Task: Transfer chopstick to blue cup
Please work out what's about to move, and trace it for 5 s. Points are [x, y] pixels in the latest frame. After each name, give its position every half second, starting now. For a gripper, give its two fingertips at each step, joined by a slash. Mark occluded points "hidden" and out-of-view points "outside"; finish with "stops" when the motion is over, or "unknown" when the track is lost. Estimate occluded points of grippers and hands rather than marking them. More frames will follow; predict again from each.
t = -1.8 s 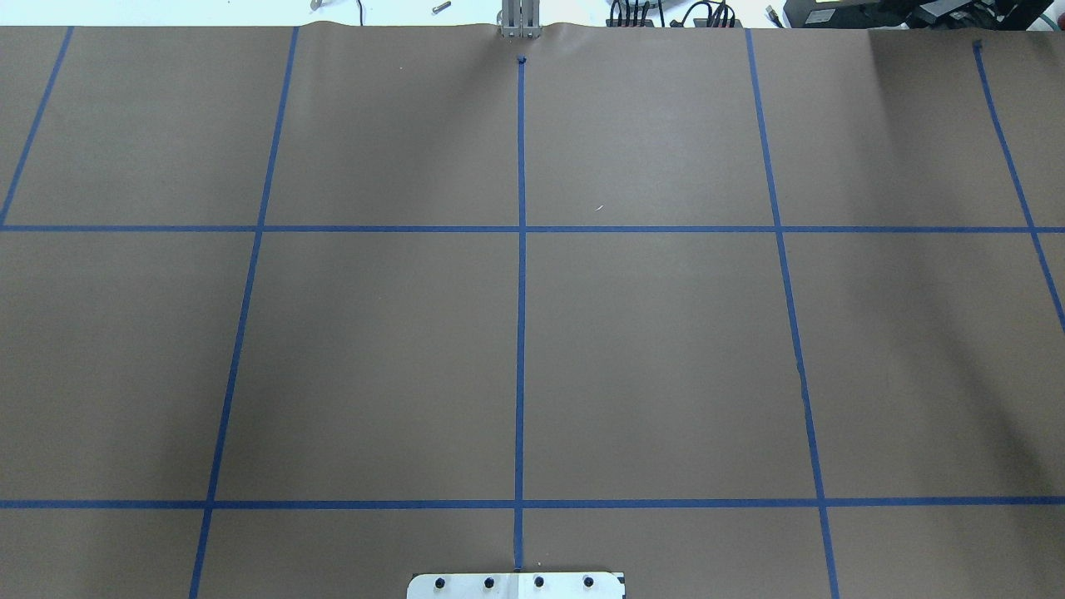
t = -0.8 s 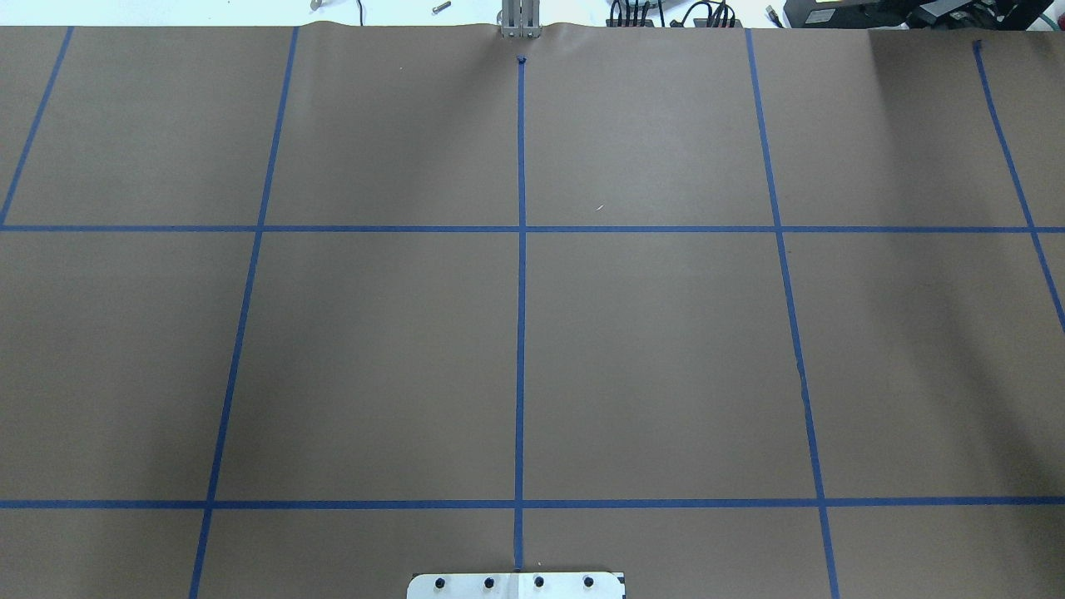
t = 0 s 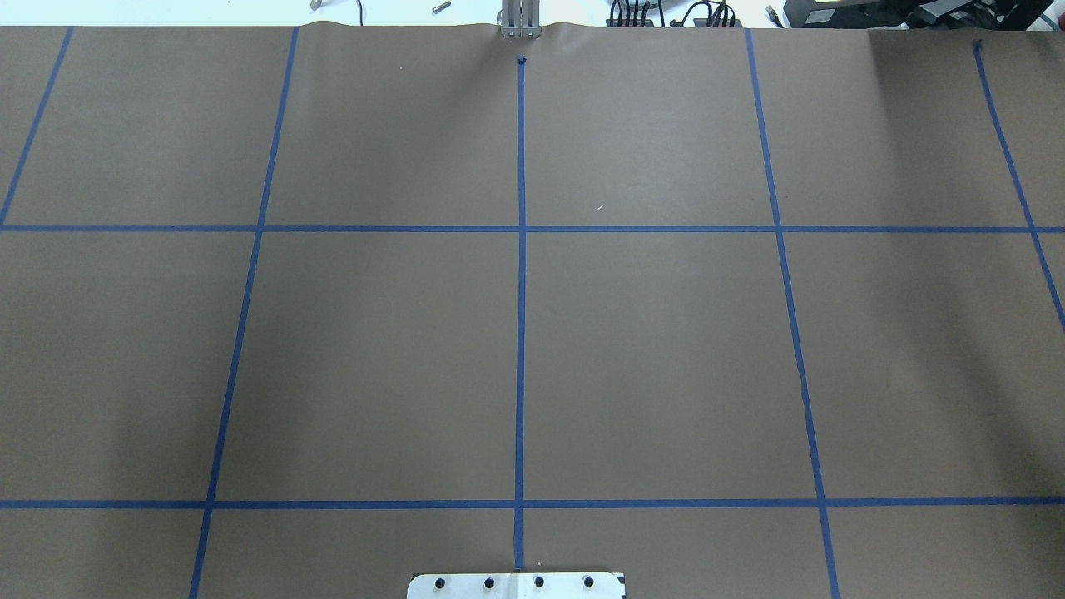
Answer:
robot's left gripper: outside outside outside outside outside outside outside outside outside outside [238, 176]/[241, 175]

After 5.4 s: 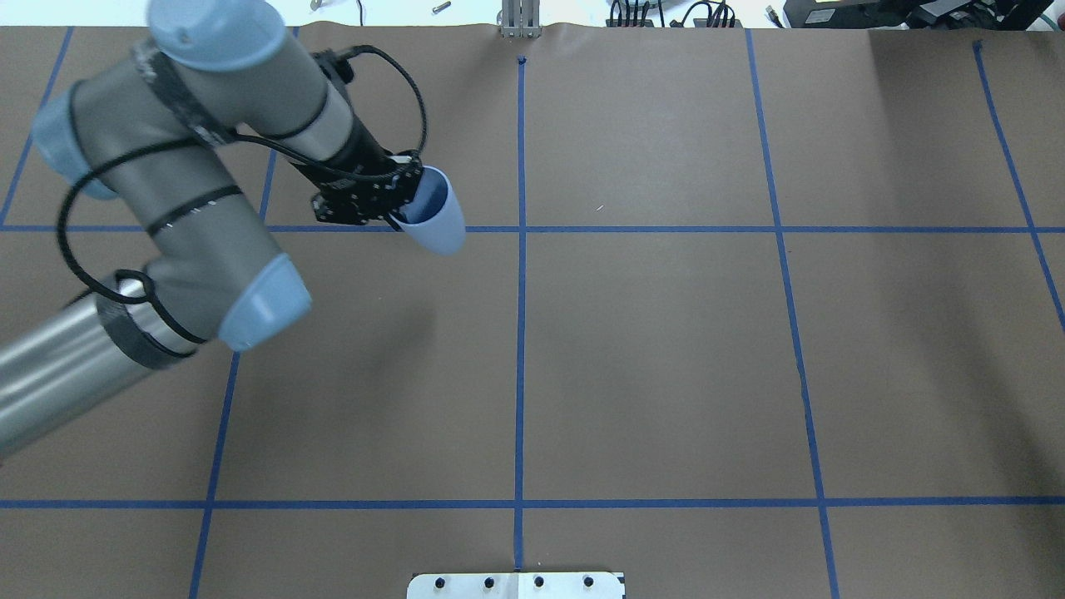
blue cup: [429, 210] [517, 270] [523, 281] [520, 290] stops
robot's left gripper: [394, 224]/[397, 223] [489, 280]/[492, 279] [493, 290]/[496, 289] [492, 300]/[495, 299] [470, 298]/[512, 285] [398, 274]/[442, 258] [357, 267]/[401, 252] stops

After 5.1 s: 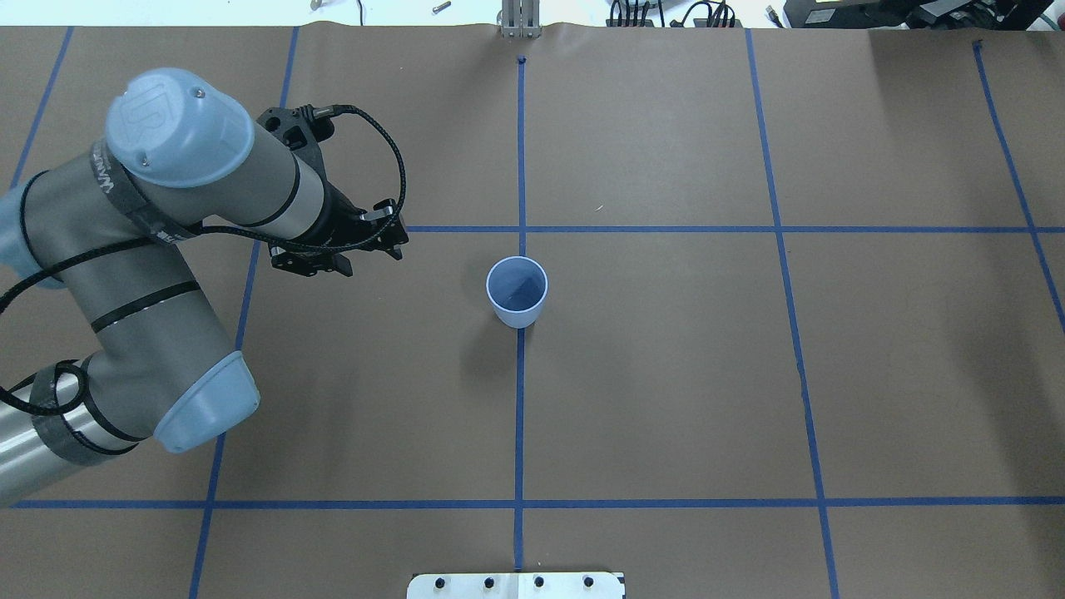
pink chopstick: hidden hidden hidden hidden [902, 143] [712, 184] [603, 213] [555, 239] [532, 257] [532, 276] [539, 306]
robot's left gripper: [351, 268]/[396, 253] [351, 271]/[397, 256] [351, 272]/[397, 257] [318, 277]/[364, 263] [221, 261]/[268, 254] [196, 237]/[234, 234] [154, 225]/[212, 220] [104, 238]/[175, 225] [90, 252]/[161, 238] [86, 257]/[156, 244] [81, 255]/[151, 243]
robot's right gripper: outside outside outside outside [1032, 121]/[1041, 124] [738, 167]/[747, 172] [607, 206]/[616, 212] [559, 241]/[568, 246] [536, 249]/[544, 253] [529, 256]/[547, 266] [569, 220]/[639, 260]

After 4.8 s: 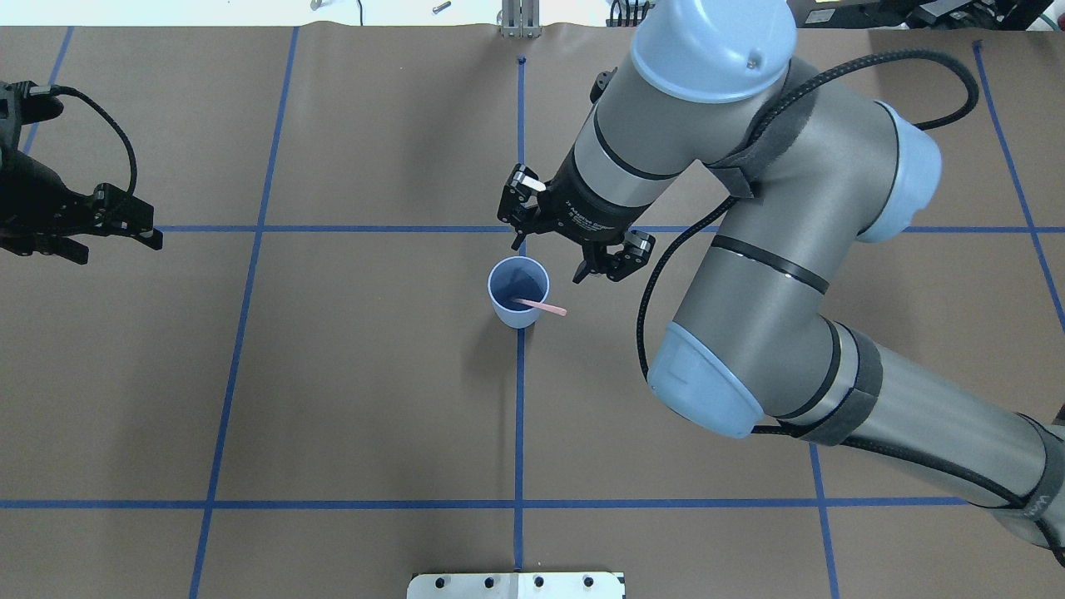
robot's left gripper: [86, 256]/[156, 243] [61, 248]/[131, 241] outside/[55, 234] outside/[8, 237] outside/[3, 234] outside outside outside outside outside outside
robot's right gripper: [529, 245]/[581, 273] [672, 197]/[744, 237] [855, 225]/[933, 243] [1021, 260]/outside outside outside outside outside outside stops

